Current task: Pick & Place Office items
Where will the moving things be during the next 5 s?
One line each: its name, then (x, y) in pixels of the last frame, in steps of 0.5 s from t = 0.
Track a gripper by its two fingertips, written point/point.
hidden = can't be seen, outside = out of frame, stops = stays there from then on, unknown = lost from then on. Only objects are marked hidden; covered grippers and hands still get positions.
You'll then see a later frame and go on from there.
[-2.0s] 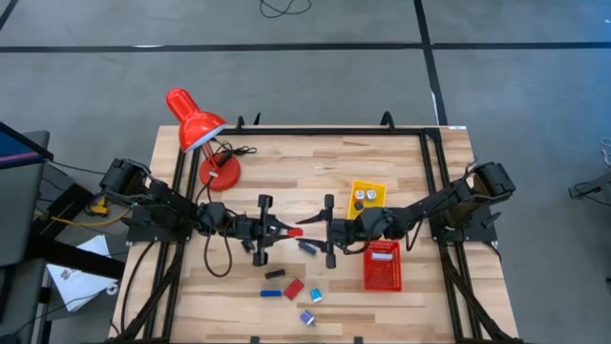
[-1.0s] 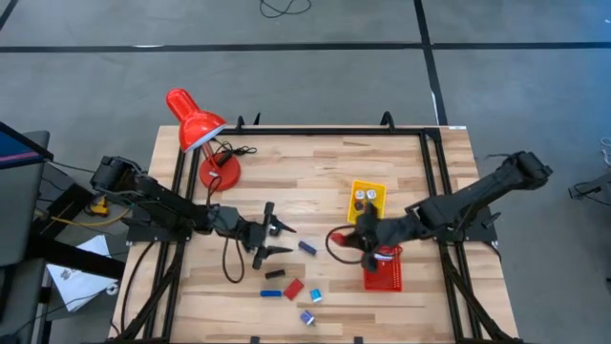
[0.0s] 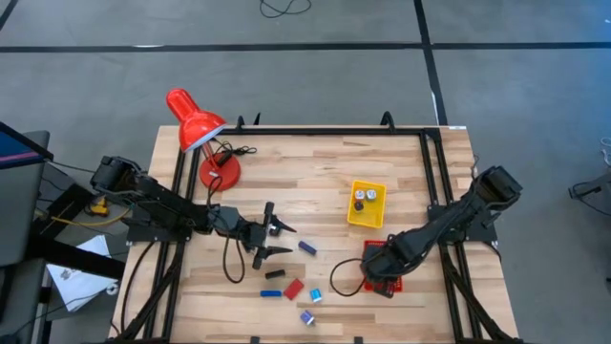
robot's right gripper: (385, 273)/(386, 270) (383, 274)/(385, 270) (379, 275)/(380, 271) (381, 269)/(382, 265) (381, 268)/(382, 264) (381, 268)/(382, 264) (381, 269)/(382, 265) (381, 271)/(382, 264) (377, 262)/(381, 252) (340, 249)/(344, 239) (327, 244)/(331, 235)

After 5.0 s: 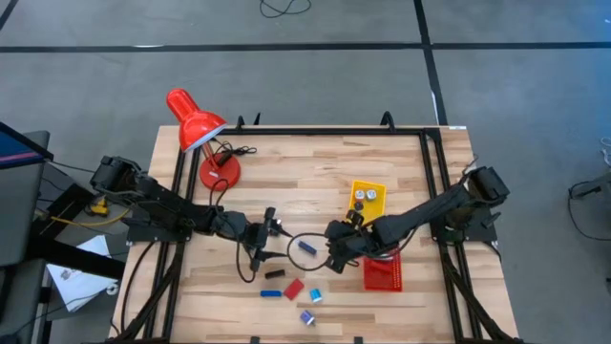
robot's left gripper: (293, 239)/(288, 256) (295, 233)/(290, 255) (299, 231)/(296, 251) (302, 228)/(301, 247) (303, 219)/(304, 238) (304, 222)/(304, 241) (293, 223)/(291, 245) (279, 220)/(276, 242) stops
robot's right gripper: (327, 244)/(331, 235) (321, 248)/(325, 239) (318, 247)/(322, 238) (318, 249)/(322, 240) (311, 252)/(315, 243) (311, 256)/(315, 246) (314, 249)/(315, 236) (309, 248)/(308, 233) (310, 249)/(305, 237) (307, 253)/(302, 242) (308, 253)/(303, 244)

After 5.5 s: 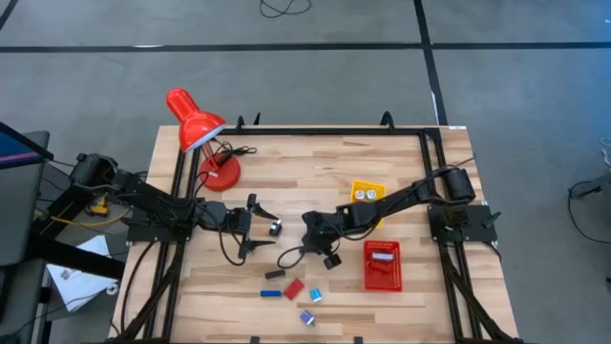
dark blue eraser: (305, 248) hidden hidden (380, 269) stops
robot's left gripper: (279, 220)/(276, 242) (279, 220)/(276, 242) (279, 220)/(276, 242) (280, 219)/(277, 241) (280, 219)/(277, 241) (280, 219)/(277, 241) (279, 219)/(276, 242) (270, 209)/(273, 232) (271, 208)/(277, 229) (279, 214)/(286, 234) (271, 212)/(279, 231)
robot's right gripper: (306, 251)/(306, 249) (339, 265)/(339, 263) (379, 268)/(379, 266) (377, 271)/(377, 269) (376, 271)/(377, 267) (378, 271)/(380, 266) (360, 255)/(363, 247) (335, 232)/(342, 218) stops

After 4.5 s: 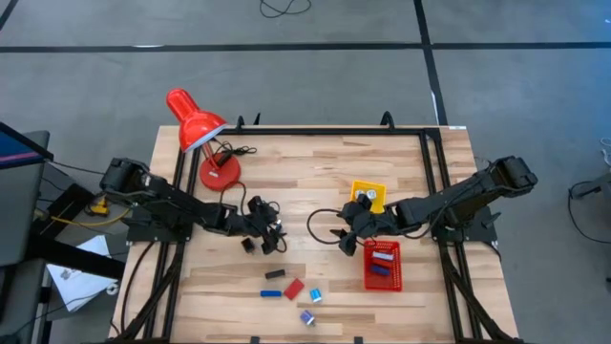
black pencil sharpener: (275, 229) (275, 227) (274, 227) (288, 244) (295, 253) (295, 256) (297, 255) hidden (327, 265) hidden hidden
robot's left gripper: (279, 214)/(286, 234) (271, 212)/(279, 231) (273, 218)/(277, 231) (288, 237)/(289, 245) (298, 252)/(295, 260) (297, 255)/(294, 263) (298, 253)/(294, 263) (294, 258)/(294, 259) stops
robot's right gripper: (331, 230)/(337, 216) (331, 231)/(337, 217) (331, 231)/(337, 217) (326, 233)/(329, 217) (305, 260)/(302, 242) (297, 265)/(293, 252) (296, 261)/(295, 257) (298, 256)/(298, 256) (314, 261)/(314, 253) (325, 270)/(327, 245) (325, 273)/(326, 252)

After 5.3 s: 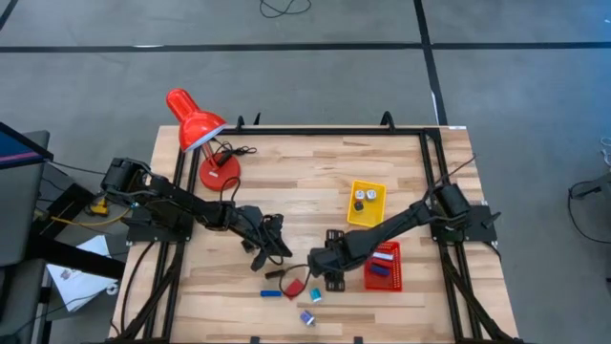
black pencil sharpener: hidden hidden (310, 245) (311, 225) (308, 209) (305, 204) stops
robot's left gripper: (292, 256)/(292, 257) (293, 257)/(293, 257) (301, 241)/(301, 243) (304, 223)/(304, 242) (300, 203)/(307, 222) (300, 194)/(309, 213) (299, 197)/(308, 216) (295, 205)/(304, 225) (298, 201)/(307, 222) (301, 198)/(309, 219) (302, 195)/(309, 214)
robot's right gripper: (328, 272)/(328, 256) (324, 264)/(324, 255) (308, 251)/(309, 242) (303, 229)/(304, 220) (301, 209)/(302, 200) (297, 209)/(298, 199) stops

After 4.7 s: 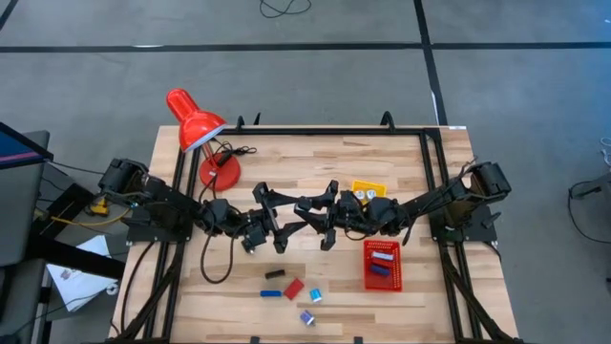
robot's left gripper: (301, 198)/(309, 219) (302, 195)/(309, 212) (303, 189)/(310, 205) (298, 199)/(306, 214) stops

